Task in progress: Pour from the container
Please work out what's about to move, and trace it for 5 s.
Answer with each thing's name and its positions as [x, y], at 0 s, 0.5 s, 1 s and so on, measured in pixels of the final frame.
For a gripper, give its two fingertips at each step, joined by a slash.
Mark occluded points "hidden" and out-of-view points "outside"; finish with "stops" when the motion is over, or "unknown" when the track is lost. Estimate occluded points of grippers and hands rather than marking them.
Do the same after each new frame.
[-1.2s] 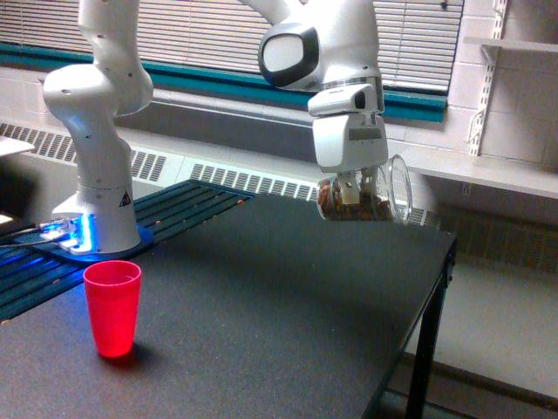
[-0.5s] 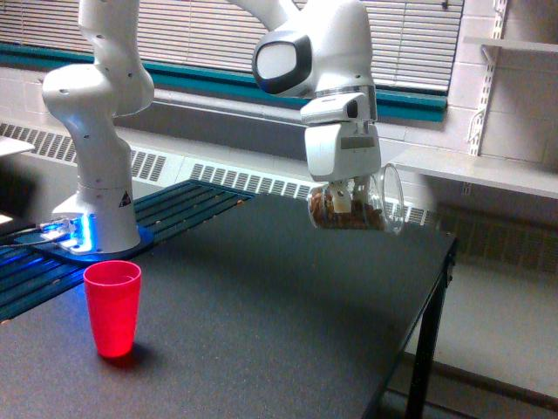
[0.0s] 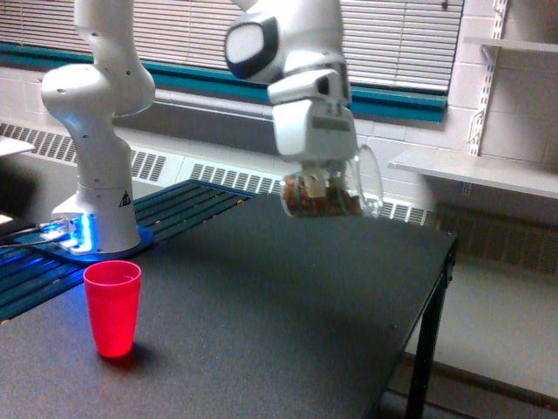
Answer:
clear plastic jar: [332, 186] [253, 183] [177, 185] [117, 182] [82, 194] [70, 204] [59, 209] [57, 211] [55, 213] [58, 216] [60, 217]
brown almonds: [319, 200] [238, 196] [163, 196] [104, 193] [69, 203] [58, 211] [50, 215] [49, 217] [48, 219] [54, 226] [60, 232]
gripper: [329, 197]/[331, 196] [248, 193]/[251, 193] [176, 196]/[180, 196] [112, 187]/[116, 188] [75, 204]/[79, 205] [67, 207]/[71, 208] [53, 213]/[57, 213] [52, 214]/[56, 214] [50, 214]/[54, 214] [55, 217]/[59, 217] [57, 219]/[60, 219]

